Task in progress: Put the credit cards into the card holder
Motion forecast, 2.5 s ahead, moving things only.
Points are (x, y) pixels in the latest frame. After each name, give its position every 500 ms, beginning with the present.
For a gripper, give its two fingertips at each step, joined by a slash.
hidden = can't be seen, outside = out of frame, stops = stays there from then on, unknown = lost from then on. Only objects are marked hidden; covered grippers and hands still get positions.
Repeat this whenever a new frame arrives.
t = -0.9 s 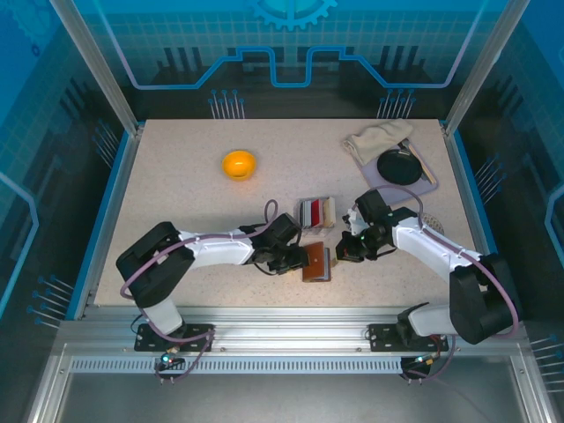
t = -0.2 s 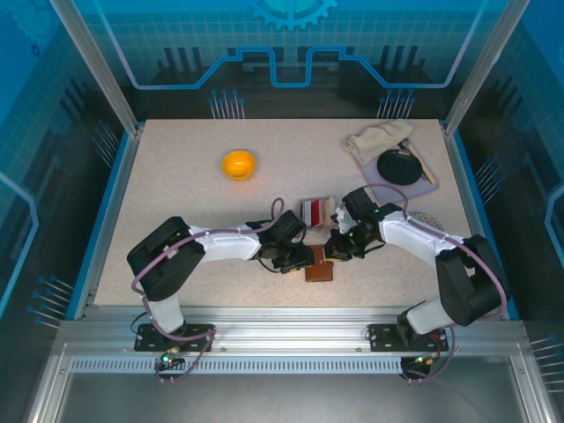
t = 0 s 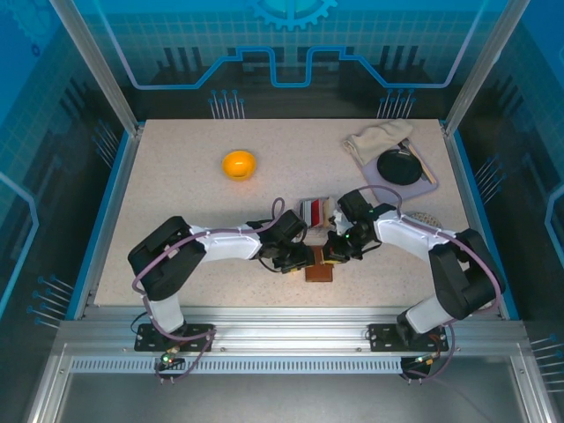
robot's left gripper: (300, 269)/(311, 265) (301, 268)/(312, 265) (301, 269)/(311, 266) (300, 268)/(312, 264) (242, 217)/(272, 212) (172, 204)/(204, 197)
robot's right gripper: (325, 260)/(325, 260) (323, 260)/(323, 260) (320, 260)/(320, 260) (320, 259)/(326, 260) (363, 207)/(397, 205) (372, 203)/(404, 199)

